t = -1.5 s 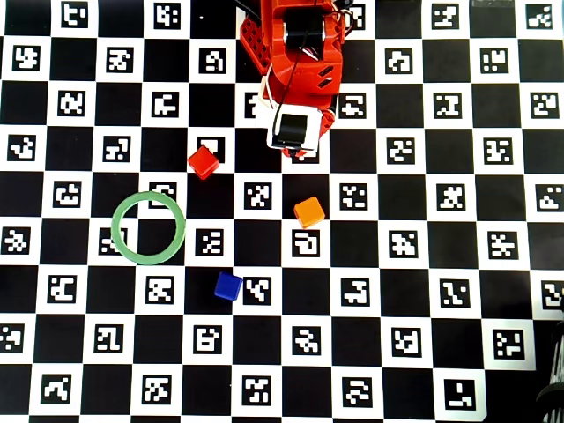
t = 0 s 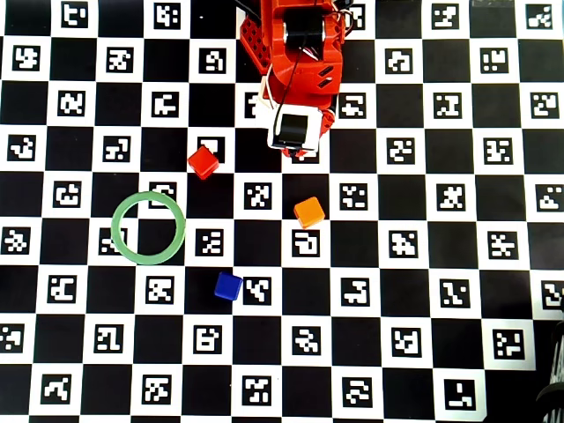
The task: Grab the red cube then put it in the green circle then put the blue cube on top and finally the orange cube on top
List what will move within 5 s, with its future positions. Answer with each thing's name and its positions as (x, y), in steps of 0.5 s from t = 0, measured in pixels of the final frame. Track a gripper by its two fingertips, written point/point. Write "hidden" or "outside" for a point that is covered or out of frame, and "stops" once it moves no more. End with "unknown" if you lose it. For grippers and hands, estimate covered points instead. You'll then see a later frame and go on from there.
red robot gripper: (292, 155)/(299, 155) (293, 155)/(300, 155) (294, 155)/(302, 155) (295, 155)/(303, 155) (298, 145)/(305, 147) (271, 122)/(266, 136) (236, 123)/(234, 161) (220, 134)/(221, 179) (204, 145)/(209, 197) stops

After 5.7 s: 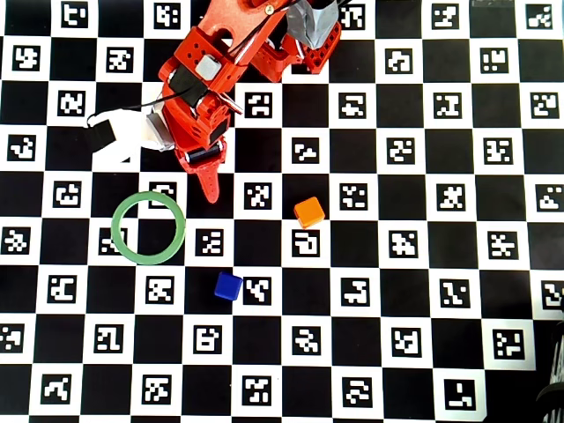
red robot gripper: (202, 147)/(213, 202) (199, 148)/(225, 196) (197, 149)/(231, 195) (195, 153)/(230, 199) (195, 153)/(222, 196) (195, 153)/(212, 180) (190, 156)/(200, 179) (183, 159)/(188, 183) (168, 174)/(171, 198) (149, 197)/(150, 221) (141, 209)/(140, 234)

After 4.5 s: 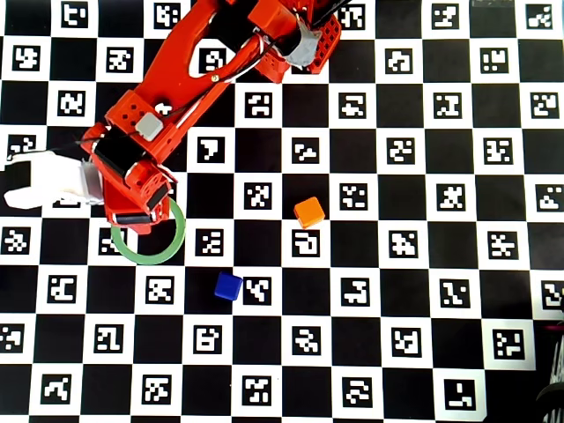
red robot gripper: (149, 197)/(150, 221) (141, 209)/(140, 234) (140, 212)/(139, 237) (142, 212)/(140, 237) (143, 212)/(142, 237) (144, 212)/(143, 238) (144, 212)/(135, 255) (140, 210)/(124, 267) (134, 203)/(117, 264) (137, 190)/(125, 256) (209, 222)/(199, 296)

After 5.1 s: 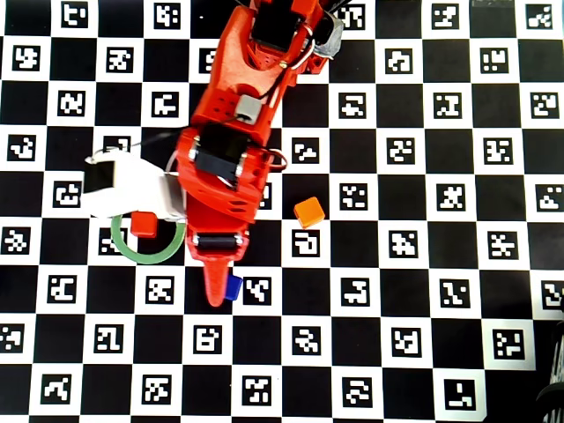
red robot gripper: (226, 230)/(215, 305) (231, 244)/(224, 311) (237, 257)/(233, 317) (238, 268)/(235, 325) (232, 272)/(229, 334) (233, 272)/(226, 336) (233, 272)/(223, 338) (233, 272)/(221, 339) (232, 273)/(219, 330) (231, 273)/(222, 308) (230, 272)/(224, 297)

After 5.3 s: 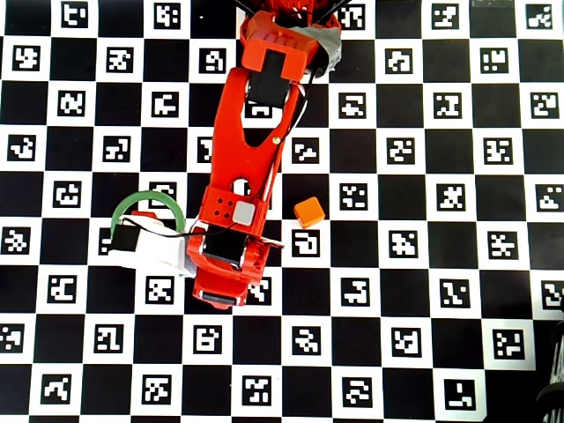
red robot gripper: (229, 271)/(223, 296) (212, 249)/(208, 274) (182, 209)/(179, 234) (157, 189)/(157, 215) (141, 191)/(142, 217) (134, 202)/(132, 227) (135, 204)/(132, 229) (138, 207)/(136, 232) (141, 209)/(140, 234) stops

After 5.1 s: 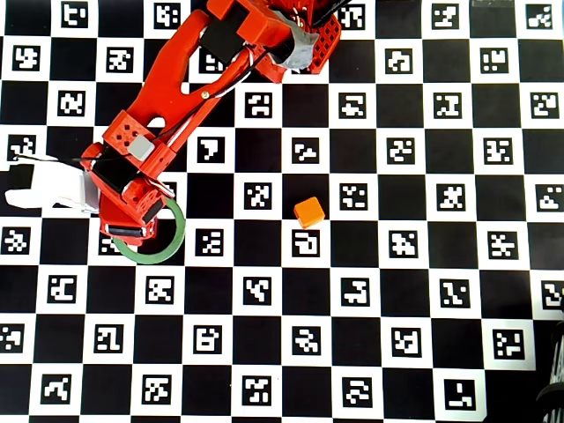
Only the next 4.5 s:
red robot gripper: (141, 209)/(141, 234) (141, 209)/(137, 246) (140, 208)/(131, 263) (140, 205)/(132, 266) (151, 193)/(142, 263) (214, 197)/(205, 271) (285, 206)/(281, 271) (310, 201)/(306, 257) (309, 198)/(307, 255) (310, 197)/(311, 257)

